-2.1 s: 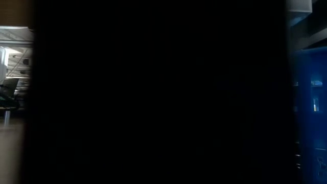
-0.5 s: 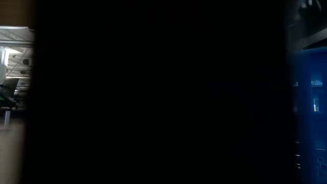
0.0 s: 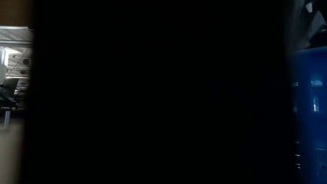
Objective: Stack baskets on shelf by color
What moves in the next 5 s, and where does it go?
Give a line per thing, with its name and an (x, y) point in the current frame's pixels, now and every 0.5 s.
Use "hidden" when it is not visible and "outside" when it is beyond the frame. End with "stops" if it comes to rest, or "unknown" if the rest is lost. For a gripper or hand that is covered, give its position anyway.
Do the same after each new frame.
blue plastic basket: (310, 117) (310, 117) (314, 114) (311, 42) hidden hidden hidden hidden hidden hidden hidden

